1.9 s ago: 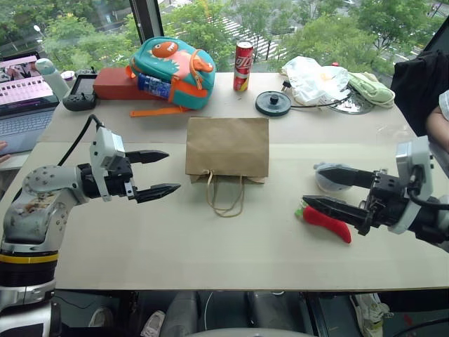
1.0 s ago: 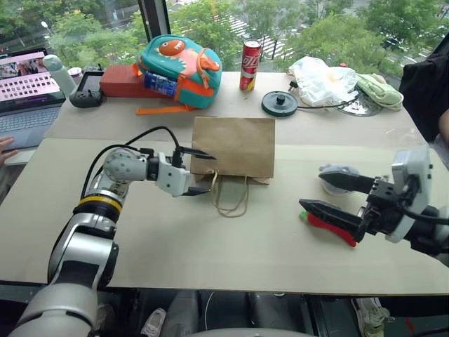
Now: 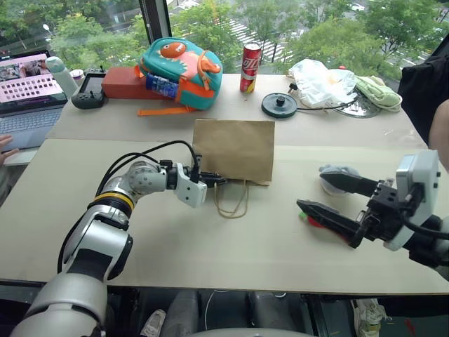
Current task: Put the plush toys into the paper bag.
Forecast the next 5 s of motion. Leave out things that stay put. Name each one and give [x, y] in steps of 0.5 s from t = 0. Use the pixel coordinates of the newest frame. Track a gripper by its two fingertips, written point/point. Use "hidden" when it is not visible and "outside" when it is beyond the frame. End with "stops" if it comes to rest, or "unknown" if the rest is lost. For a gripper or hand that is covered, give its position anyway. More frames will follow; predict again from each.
brown paper bag: [233, 152] [233, 148] [235, 145] [235, 145] [238, 144] [239, 145] [238, 145] [237, 145] [239, 142] stops
left gripper: [227, 180]/[227, 183] [228, 143]/[228, 146] [232, 135]/[231, 137] [233, 135]/[233, 137] [237, 130]/[237, 133] [239, 128]/[239, 131] [238, 125]/[238, 128] [235, 122]/[235, 125] [236, 121]/[236, 124] [238, 124]/[238, 126] [239, 125]/[239, 128]
right gripper: [319, 175]/[296, 201] [329, 168]/[304, 191] [286, 163]/[262, 177] [271, 174]/[263, 177] [255, 164]/[251, 165] [243, 162]/[239, 164] [238, 163]/[234, 164] [240, 162]/[236, 164] [246, 163]/[242, 164] [333, 157]/[325, 159] [343, 157]/[321, 174]

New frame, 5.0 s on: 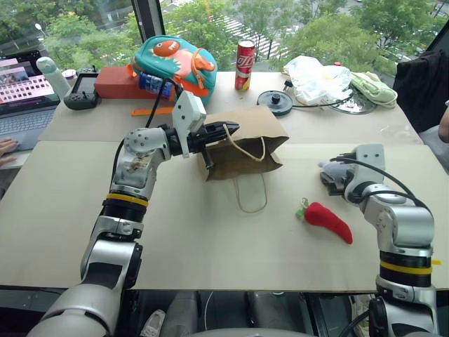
brown paper bag: [242, 143] [241, 143] [242, 140] [242, 140] [234, 136] [236, 139] stops
gray plush whale: [340, 176] [347, 173] [328, 152] [264, 151] [229, 146] [223, 150] [220, 151] stops
red plush chili pepper: [327, 220] [327, 220] [327, 220] [327, 220] [327, 220] [327, 220] [327, 220] [327, 220] [326, 219] [285, 189] [253, 157]
right gripper: [343, 157]/[321, 174] [344, 159]/[333, 171] [333, 147]/[319, 155] [271, 141]/[259, 152] [233, 136]/[221, 146] [247, 136]/[224, 155] [308, 168]/[280, 183] [331, 202]/[311, 219] [330, 213]/[322, 222] [288, 187]/[282, 192] [254, 154]/[247, 158]

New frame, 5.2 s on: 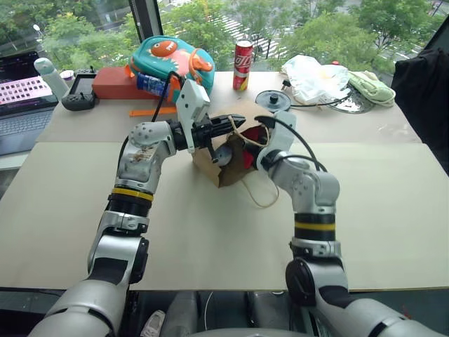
brown paper bag: [236, 143] [238, 141] [237, 141] [238, 141] [239, 140] [238, 140] [239, 141] [237, 154] [243, 162] [250, 170] [254, 170]
gray plush whale: [221, 154] [222, 153] [222, 153] [222, 153] [222, 152] [222, 152] [224, 150] hidden hidden hidden [243, 179]
left gripper: [246, 118]/[246, 121] [246, 118]/[246, 121] [245, 118]/[245, 121] [245, 118]/[245, 121] [244, 118]/[244, 121] [244, 118]/[244, 121] [247, 112]/[248, 115] [253, 89]/[254, 92] [248, 111]/[250, 115] [244, 134]/[246, 137] [226, 122]/[234, 132]
right gripper: [251, 141]/[244, 146] [252, 137]/[243, 142] [266, 134]/[243, 148] [276, 156]/[249, 171] [251, 180]/[234, 192] [254, 184]/[250, 186] [261, 164]/[257, 167] [257, 141]/[254, 143] [257, 154]/[254, 157] [257, 168]/[254, 171] [283, 139]/[259, 159]

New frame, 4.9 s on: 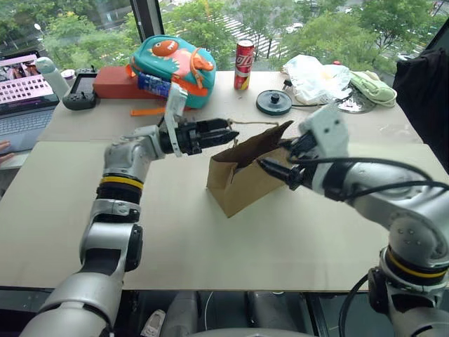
brown paper bag: [253, 170] [255, 170] [255, 170] [255, 170] [254, 167] [254, 168] [254, 168] [255, 165] [257, 161] [247, 163] [231, 202]
left gripper: [232, 122]/[240, 133] [202, 121]/[210, 128] [193, 157]/[204, 170] [203, 166]/[212, 185] [210, 166]/[217, 187] [218, 167]/[224, 180] [226, 169]/[230, 173] [228, 165]/[231, 168] [230, 162]/[232, 164] [209, 158]/[211, 161] [193, 181]/[194, 187]
right gripper: [279, 143]/[256, 160] [300, 126]/[269, 155] [283, 181]/[276, 193] [262, 202]/[260, 204] [250, 176]/[248, 178] [248, 176]/[245, 178] [245, 176]/[243, 178] [252, 173]/[249, 175] [263, 170]/[260, 172] [294, 167]/[292, 169] [317, 162]/[316, 164]

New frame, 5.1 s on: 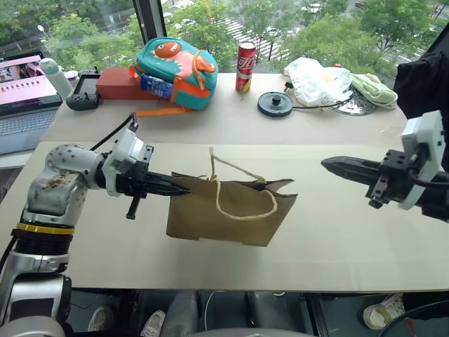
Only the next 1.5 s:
left gripper: [189, 186]/[191, 192] [178, 179]/[179, 191] [164, 170]/[162, 189] [154, 165]/[152, 186]
right gripper: [322, 161]/[321, 163] [316, 169]/[315, 171] [313, 176]/[312, 178] [311, 180]/[310, 183]

